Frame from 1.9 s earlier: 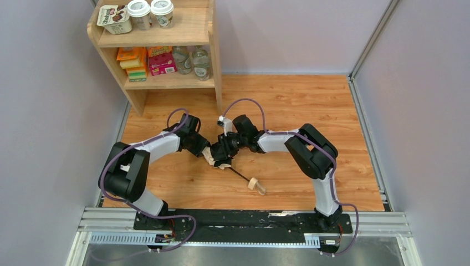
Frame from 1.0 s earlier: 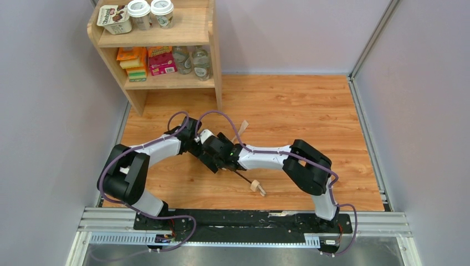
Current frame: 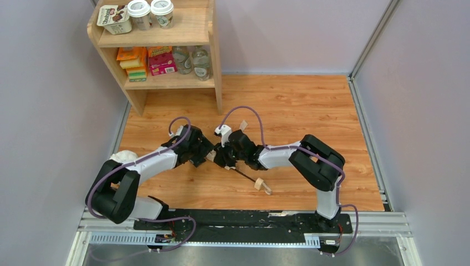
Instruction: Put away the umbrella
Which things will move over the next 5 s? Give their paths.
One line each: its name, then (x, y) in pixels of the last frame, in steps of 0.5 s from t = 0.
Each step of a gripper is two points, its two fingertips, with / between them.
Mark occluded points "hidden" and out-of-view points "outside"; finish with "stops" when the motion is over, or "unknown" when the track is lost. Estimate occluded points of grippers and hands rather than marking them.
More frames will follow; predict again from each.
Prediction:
robot's left gripper: (206, 159)/(215, 148) (207, 159)/(217, 147) (214, 155)/(217, 151) (215, 158)/(219, 153) (215, 162)/(219, 156) (208, 163)/(218, 152) (206, 160)/(217, 150) (215, 154)/(219, 149) (216, 152)/(217, 151) (216, 156)/(218, 153) (206, 159)/(215, 149)

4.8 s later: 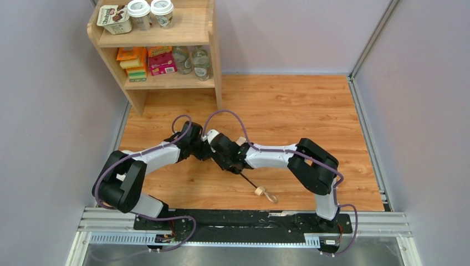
robot's left gripper: (214, 155)/(217, 151) (208, 161)/(218, 151) (218, 161)/(222, 155) (219, 160)/(223, 154) (217, 161)/(221, 155) (207, 160)/(217, 152) (207, 160)/(216, 152) (216, 155)/(223, 145) (216, 158)/(224, 147) (223, 153)/(229, 144) (229, 149)/(230, 146)

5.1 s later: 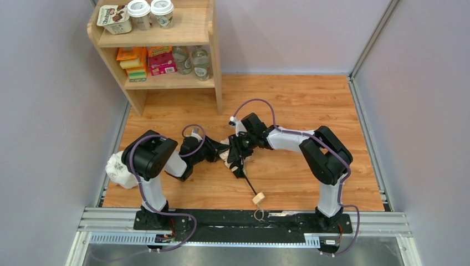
beige and black folding umbrella: (236, 164) (239, 154) (241, 144) (243, 136) (244, 132) (245, 125) (243, 114) (237, 102) (232, 94) (230, 89) (227, 86)
robot's left gripper: (229, 150)/(230, 146) (233, 138)/(234, 135) (235, 122)/(235, 121) (234, 111)/(234, 110) (233, 108)/(232, 107) (234, 105)/(233, 105) (231, 94)/(230, 94) (216, 84)/(216, 86) (212, 79)/(212, 81) (209, 75)/(209, 76) (205, 73)/(204, 75)
robot's right gripper: (228, 161)/(232, 160) (224, 152)/(238, 148) (224, 138)/(241, 133) (227, 115)/(245, 110) (238, 102)/(257, 98) (243, 121)/(249, 120) (220, 116)/(226, 113) (206, 129)/(214, 119) (243, 112)/(260, 98) (289, 98)/(301, 110) (225, 120)/(222, 136)

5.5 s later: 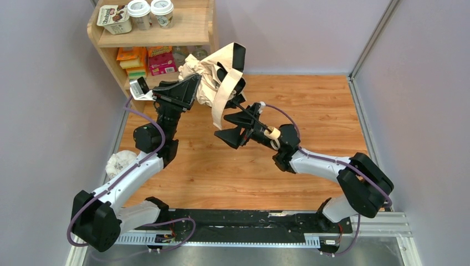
beige and black folding umbrella: (224, 84) (222, 82) (219, 81) (221, 80) (221, 78) (222, 79) (223, 80) (226, 84) (240, 108) (241, 132) (236, 146)
robot's left gripper: (200, 70)/(198, 73) (196, 69)/(193, 72) (193, 69)/(190, 71) (194, 68)/(191, 71) (195, 65)/(192, 67) (196, 66)/(194, 68) (198, 67)/(195, 69) (202, 69)/(199, 72) (220, 88)/(217, 88) (225, 114)/(223, 112) (220, 129)/(219, 127)
robot's right gripper: (224, 116)/(215, 131) (210, 113)/(199, 129) (214, 115)/(202, 130) (218, 112)/(204, 124) (214, 116)/(205, 124) (215, 112)/(204, 122) (211, 114)/(205, 119) (207, 115)/(206, 115) (232, 90)/(232, 90) (248, 99)/(247, 99) (248, 124)/(248, 124)

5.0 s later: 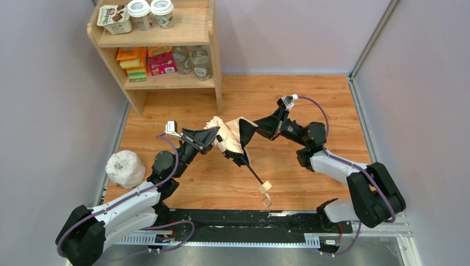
beige and black folding umbrella: (236, 146) (234, 148) (234, 147) (231, 161) (231, 162) (231, 163) (231, 164) (228, 162) (224, 158) (223, 156) (229, 133)
robot's left gripper: (220, 128)/(219, 126) (218, 130)/(218, 128) (219, 127)/(220, 124) (217, 144)/(220, 141) (214, 145)/(216, 141) (218, 143)/(220, 139) (218, 146)/(221, 142) (215, 149)/(218, 145) (209, 140)/(212, 136) (209, 142)/(213, 137) (216, 116)/(217, 115)
robot's right gripper: (249, 122)/(249, 122) (247, 131)/(247, 131) (227, 133)/(227, 133) (227, 148)/(227, 148) (232, 151)/(232, 151) (236, 155)/(236, 155) (228, 155)/(228, 155) (223, 151)/(223, 151) (234, 154)/(235, 154) (226, 144)/(226, 144) (261, 122)/(275, 126)

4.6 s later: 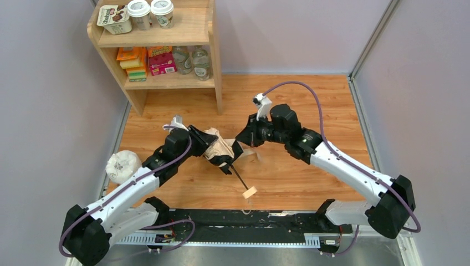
beige and black folding umbrella: (225, 156) (231, 123) (234, 118) (234, 119) (236, 122) (235, 130) (239, 128) (242, 124) (246, 115) (249, 104) (249, 98)
robot's left gripper: (213, 140)/(216, 136) (214, 104)/(215, 104) (217, 97)/(217, 97) (216, 98)/(215, 99) (218, 101)/(217, 102) (218, 112)/(218, 110) (226, 110)/(226, 107) (233, 104)/(231, 100) (230, 97)/(227, 94) (234, 84)/(231, 82) (233, 77)/(231, 76)
robot's right gripper: (236, 138)/(237, 137) (260, 124)/(272, 134) (259, 109)/(258, 129) (263, 101)/(258, 123) (257, 97)/(256, 99) (257, 76)/(257, 76) (218, 124)/(218, 124) (213, 141)/(213, 141) (212, 141)/(223, 127) (258, 119)/(282, 108) (273, 112)/(279, 129)

